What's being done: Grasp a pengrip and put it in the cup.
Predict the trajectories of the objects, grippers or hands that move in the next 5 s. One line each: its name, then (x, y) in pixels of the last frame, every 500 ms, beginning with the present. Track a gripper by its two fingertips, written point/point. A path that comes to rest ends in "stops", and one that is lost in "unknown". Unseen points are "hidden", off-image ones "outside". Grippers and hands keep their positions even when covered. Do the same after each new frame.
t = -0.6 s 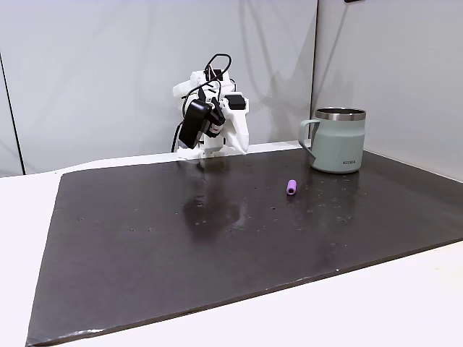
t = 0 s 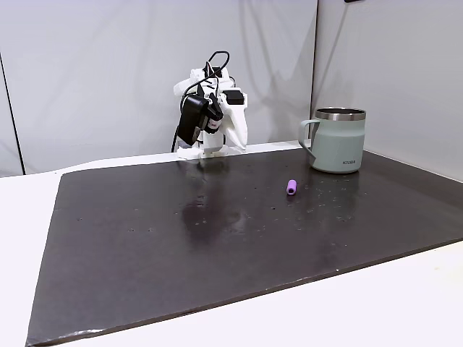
purple pen grip: (292, 187) (292, 187) (292, 187) (292, 187) (292, 187) (292, 187) (292, 187) (287, 188) (279, 186) (284, 166) (304, 127)
white robot gripper: (242, 150)/(245, 148) (257, 158)/(260, 156) (273, 166)/(275, 164) (281, 173)/(294, 168) (278, 174)/(298, 169) (275, 180)/(298, 176) (278, 189)/(303, 185) (279, 189)/(297, 187) (275, 187)/(284, 184) (281, 168)/(288, 165) (300, 129)/(306, 124)

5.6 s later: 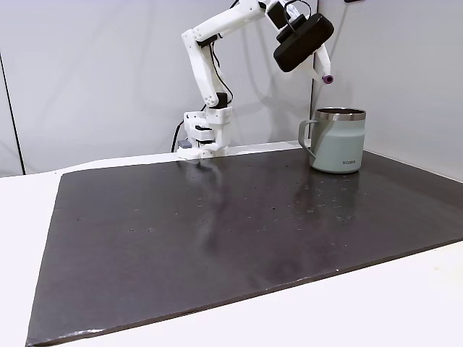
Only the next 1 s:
white robot gripper: (323, 82)/(328, 75) (332, 87)/(344, 77) (338, 92)/(359, 77)

